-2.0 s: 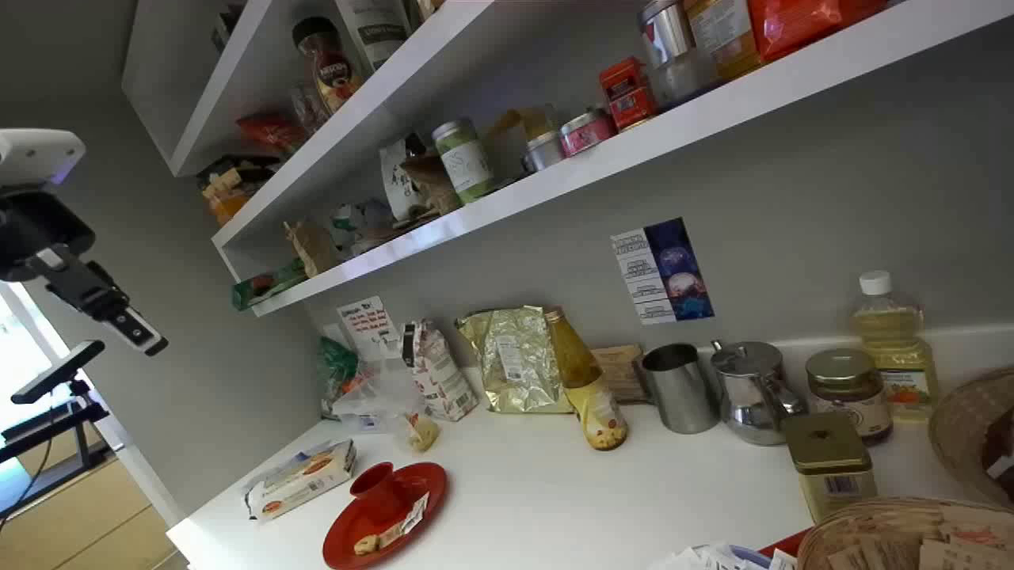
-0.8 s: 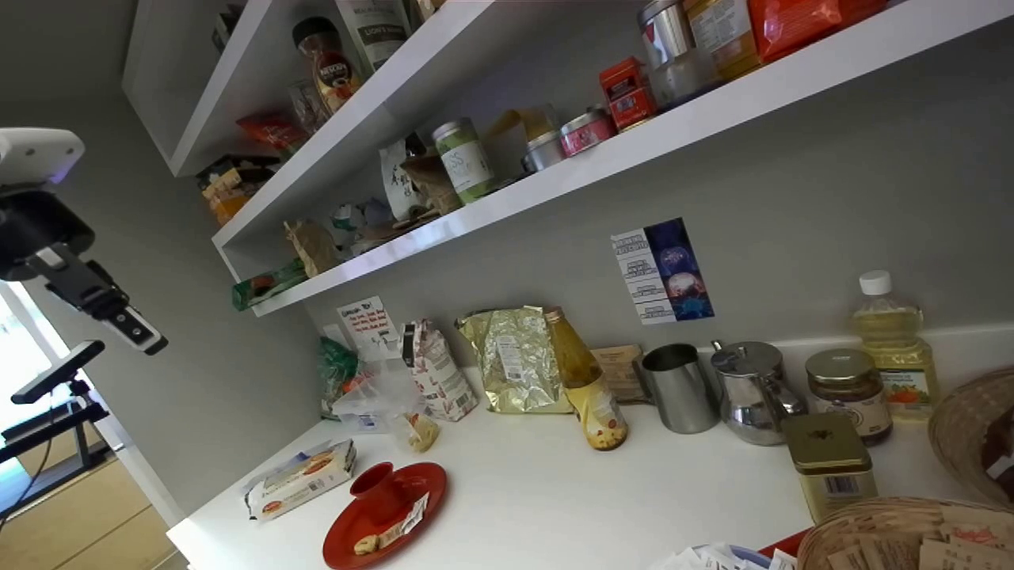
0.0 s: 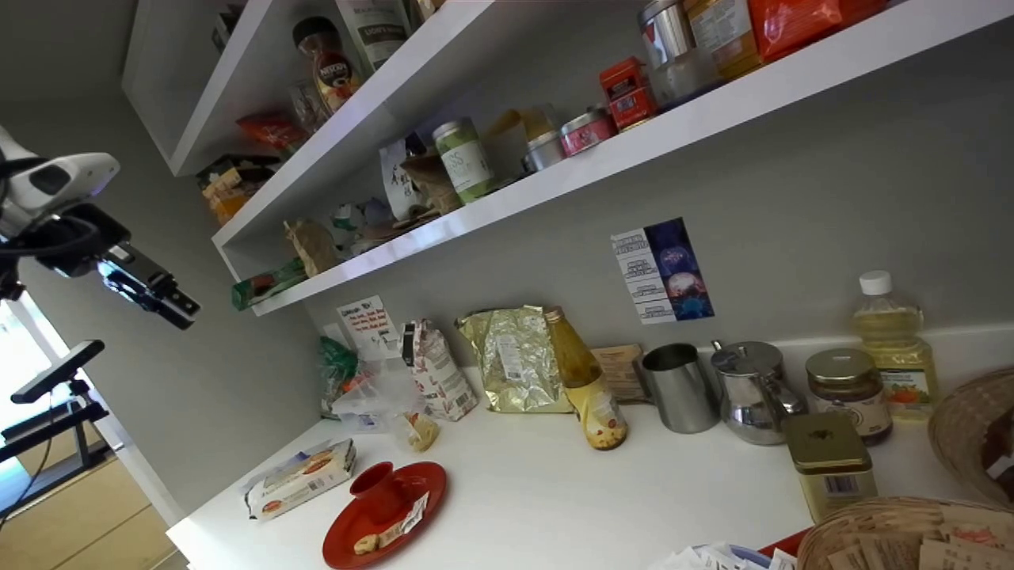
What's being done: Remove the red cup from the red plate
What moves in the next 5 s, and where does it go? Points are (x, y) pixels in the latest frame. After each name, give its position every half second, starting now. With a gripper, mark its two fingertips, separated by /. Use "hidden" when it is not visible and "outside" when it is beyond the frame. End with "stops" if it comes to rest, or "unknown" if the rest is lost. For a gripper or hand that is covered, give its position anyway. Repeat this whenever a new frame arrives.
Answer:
gripper: (203, 313)/(195, 323) (253, 348)/(240, 354) (284, 406)/(274, 407) (306, 427)/(297, 425) (333, 451)/(324, 447) (336, 479)/(328, 472) (355, 475)/(351, 466) (358, 468)/(354, 459) (361, 490)/(356, 481) (372, 490)/(368, 482) (377, 496)/(371, 488)

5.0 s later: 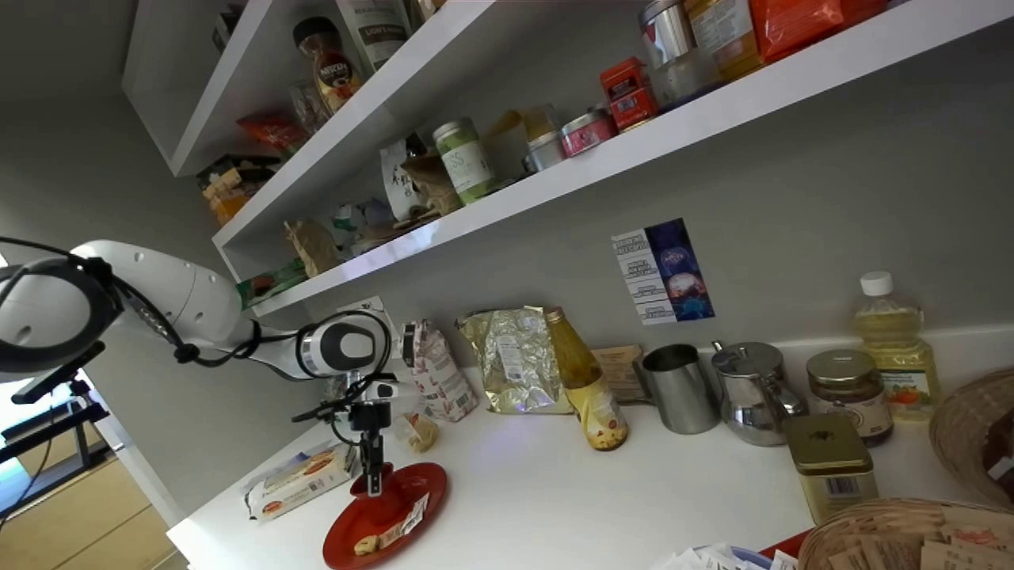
red cup: (380, 492) (379, 493) (368, 502) (368, 497) (374, 464) (362, 464) (375, 513) (397, 526) (415, 536) (424, 539) (428, 541)
gripper: (377, 496)/(371, 488) (373, 512)/(368, 505) (369, 516)/(368, 514) (370, 509)/(369, 508) (372, 472)/(372, 471) (356, 471)/(356, 470) (367, 520)/(368, 518) (379, 539)/(381, 536) (397, 554)/(399, 551) (404, 556)/(406, 553) (401, 558)/(411, 544)

